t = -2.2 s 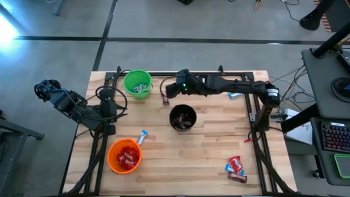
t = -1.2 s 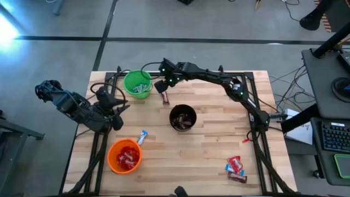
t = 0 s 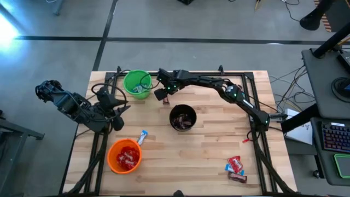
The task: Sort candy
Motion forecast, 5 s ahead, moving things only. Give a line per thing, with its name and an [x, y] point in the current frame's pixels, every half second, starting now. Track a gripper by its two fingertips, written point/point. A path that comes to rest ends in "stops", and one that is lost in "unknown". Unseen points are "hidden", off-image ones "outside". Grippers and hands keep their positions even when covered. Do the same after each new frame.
robot's right gripper: [162, 95]/[167, 93] [162, 97]/[167, 95] [163, 100]/[167, 98] [164, 98]/[165, 98] [164, 88]/[165, 88] [170, 85]/[171, 85] [175, 98]/[175, 98] [179, 110]/[180, 109] [184, 119]/[185, 118] [178, 119]/[183, 116] [178, 96]/[183, 93]

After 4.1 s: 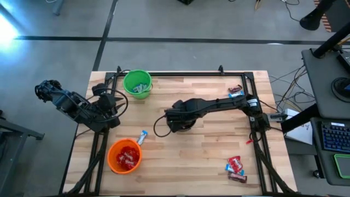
robot's left gripper: [124, 99]/[125, 103] [124, 98]/[125, 101] [133, 98]/[134, 101] [142, 107]/[144, 110] [150, 120]/[152, 122] [142, 126]/[145, 129] [138, 132]/[142, 136] [140, 137]/[144, 140] [140, 138]/[144, 141] [144, 140]/[144, 140] [147, 137]/[147, 137]
robot's right gripper: [182, 120]/[184, 118] [177, 116]/[182, 113] [181, 91]/[186, 88] [199, 73]/[204, 69] [211, 58]/[216, 54] stops

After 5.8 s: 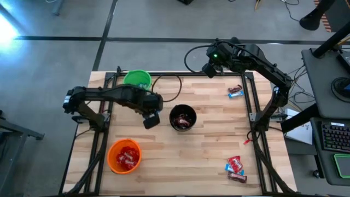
blue and white candy bar: [149, 113] [148, 97] [141, 79] [138, 76] [139, 80] [139, 86] hidden hidden hidden hidden hidden
robot's left gripper: [151, 111]/[151, 111] [146, 95]/[146, 95] [136, 78]/[136, 78] [136, 76]/[136, 76] [134, 73]/[136, 76] [142, 76]/[143, 79] [147, 88]/[148, 91] [156, 94]/[156, 97] [152, 97]/[152, 100] [149, 97]/[149, 101] [143, 101]/[143, 105]
robot's right gripper: [212, 58]/[217, 53] [212, 58]/[217, 53] [214, 59]/[218, 54] [214, 59]/[218, 54] [213, 59]/[218, 55] [212, 69]/[217, 66] [215, 76]/[220, 74] [220, 87]/[225, 86] [224, 103]/[230, 102] [226, 126]/[231, 125] [233, 147]/[238, 145]

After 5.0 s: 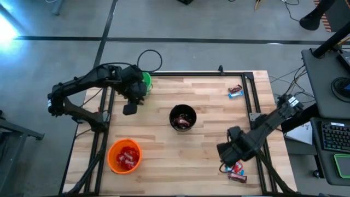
red KitKat candy: [235, 164] hidden hidden hidden hidden hidden hidden hidden [210, 135] [192, 125] [182, 121]
robot's left gripper: [143, 101]/[143, 105] [142, 100]/[142, 104] [142, 100]/[142, 104] [142, 101]/[142, 104] [142, 101]/[142, 104] [142, 100]/[142, 104] [139, 102]/[138, 105] [138, 102]/[138, 105] [137, 98]/[137, 102] [146, 100]/[146, 103] [158, 102]/[158, 106]
robot's right gripper: [233, 147]/[238, 145] [234, 163]/[241, 161] [235, 166]/[242, 164] [234, 165]/[241, 164] [234, 166]/[238, 165] [237, 165]/[237, 165] [234, 158]/[234, 158] [229, 147]/[229, 147] [209, 137]/[209, 137] [192, 128]/[192, 128] [182, 122]/[182, 122]

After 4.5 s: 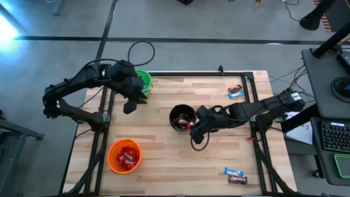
red KitKat candy: [192, 125] [182, 121] [174, 118] [171, 117] [170, 117] [170, 118] [171, 118] [170, 119] [169, 119] [158, 128] [141, 141]
robot's left gripper: [146, 100]/[146, 103] [158, 102]/[158, 106] [166, 106]/[165, 111] [168, 112]/[165, 117] [168, 110]/[167, 116] [170, 115]/[168, 120] [170, 115]/[168, 119] [169, 117]/[169, 117] [169, 117]/[169, 117] [157, 123]/[157, 123] [140, 136]/[140, 136]
robot's right gripper: [192, 128]/[192, 128] [182, 122]/[182, 122] [172, 116]/[172, 116] [170, 117]/[170, 117] [170, 117]/[170, 117] [170, 117]/[170, 117] [170, 116]/[170, 116] [169, 116]/[170, 116] [169, 117]/[170, 115] [170, 112]/[173, 107] [176, 102]/[179, 97]

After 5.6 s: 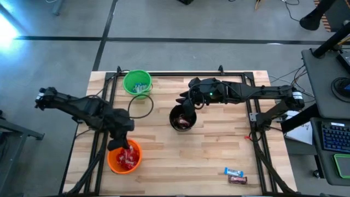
robot's left gripper: [128, 148]/[128, 148] [122, 148]/[122, 148] [121, 146]/[121, 150] [136, 138]/[135, 141] [141, 131]/[140, 133] [141, 130]/[140, 133] [142, 130]/[141, 133] [144, 128]/[143, 131] [142, 124]/[141, 127] [143, 125]/[142, 128] [146, 126]/[145, 129]
robot's right gripper: [176, 100]/[179, 95] [176, 99]/[180, 94] [177, 98]/[181, 94] [199, 112]/[204, 109] [213, 131]/[219, 128] [223, 150]/[228, 147] [235, 168]/[242, 164] [237, 184]/[243, 180] [238, 183]/[244, 179] [237, 183]/[242, 180] [240, 184]/[246, 179]

